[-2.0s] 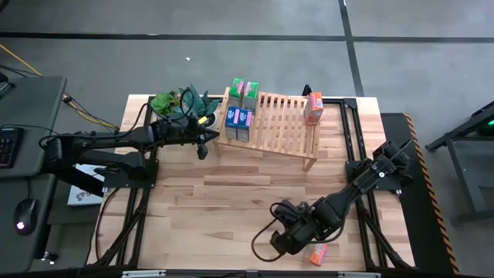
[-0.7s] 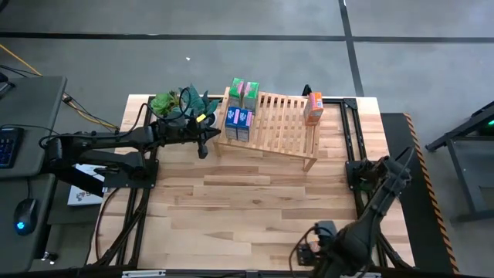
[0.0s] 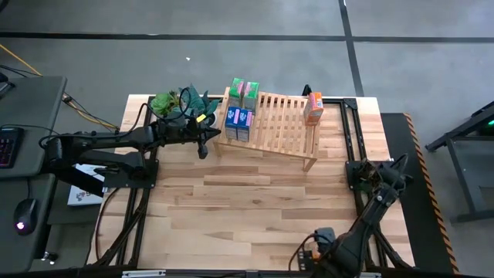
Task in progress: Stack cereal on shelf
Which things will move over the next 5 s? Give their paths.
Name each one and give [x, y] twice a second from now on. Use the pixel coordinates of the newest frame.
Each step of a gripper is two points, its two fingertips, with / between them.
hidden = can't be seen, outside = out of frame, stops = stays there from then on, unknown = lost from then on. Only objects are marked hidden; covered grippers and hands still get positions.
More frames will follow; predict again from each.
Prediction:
orange cereal box: [316, 252] hidden hidden hidden hidden hidden hidden hidden hidden [272, 165] [282, 150]
robot's right gripper: [312, 261]/[334, 260] [306, 257]/[327, 256] [307, 257]/[329, 256] [306, 256]/[327, 255] [305, 257]/[325, 254] [312, 259]/[329, 248] [309, 258]/[329, 254] [312, 257]/[324, 254] [276, 243]/[284, 237] [267, 175]/[274, 168] [285, 154]/[292, 148]

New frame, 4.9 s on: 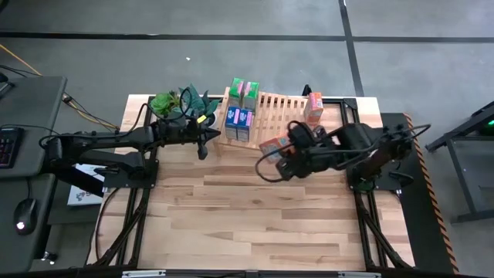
orange cereal box: [276, 149] [316, 153] [321, 129] [320, 130] stops
robot's right gripper: [280, 153]/[287, 147] [319, 154]/[327, 151] [324, 134]/[332, 133] [320, 131]/[329, 129] [319, 129]/[328, 127] [319, 129]/[328, 127] [318, 131]/[327, 130] [317, 131]/[328, 129] [313, 133]/[327, 131] [314, 132]/[328, 130] [319, 123]/[332, 121]

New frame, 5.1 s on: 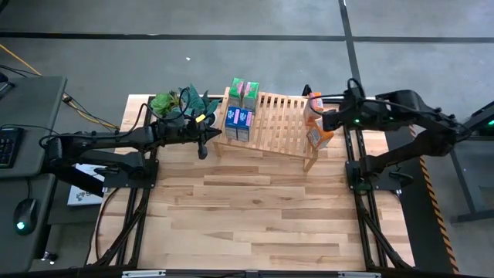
robot's right gripper: [322, 119]/[335, 117] [338, 122]/[350, 122] [337, 145]/[349, 144] [327, 139]/[339, 136] [324, 141]/[335, 137] [323, 137]/[334, 134] [321, 138]/[332, 135] [324, 128]/[336, 126] [328, 112]/[340, 113] [323, 102]/[334, 104] [318, 108]/[330, 109]

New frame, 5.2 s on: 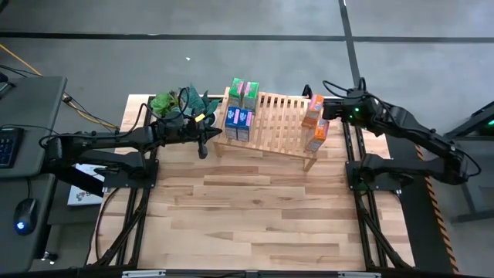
robot's left gripper: [222, 131]/[222, 131] [222, 131]/[222, 131] [222, 131]/[222, 131] [222, 131]/[222, 131] [222, 131]/[222, 131] [222, 131]/[222, 131] [198, 129]/[198, 129] [192, 150]/[192, 150] [195, 158]/[195, 158] stops
robot's right gripper: [322, 105]/[334, 106] [329, 118]/[340, 118] [319, 138]/[328, 136] [319, 137]/[329, 135] [316, 135]/[326, 133] [322, 129]/[332, 128] [326, 127]/[336, 124] [328, 128]/[337, 124] [324, 142]/[329, 136] [333, 168]/[329, 158] [345, 198]/[331, 185]

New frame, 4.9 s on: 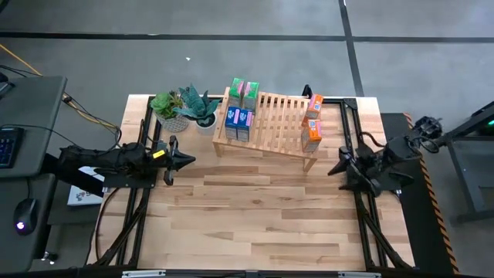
robot's right gripper: [338, 188]/[327, 176] [333, 201]/[322, 186] [338, 209]/[327, 194] [321, 199]/[313, 184] [319, 186]/[314, 171] [315, 182]/[311, 167] [315, 183]/[310, 169] [315, 182]/[310, 170] [314, 182]/[310, 167] [314, 180]/[311, 165] [311, 164]/[311, 163]

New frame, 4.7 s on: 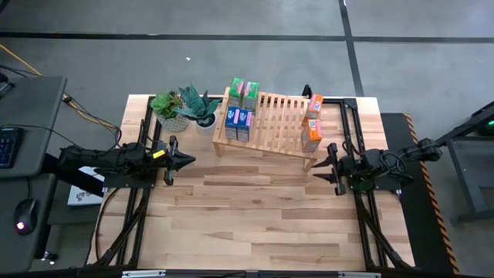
robot's right gripper: [313, 175]/[311, 167] [311, 157]/[311, 157] stops

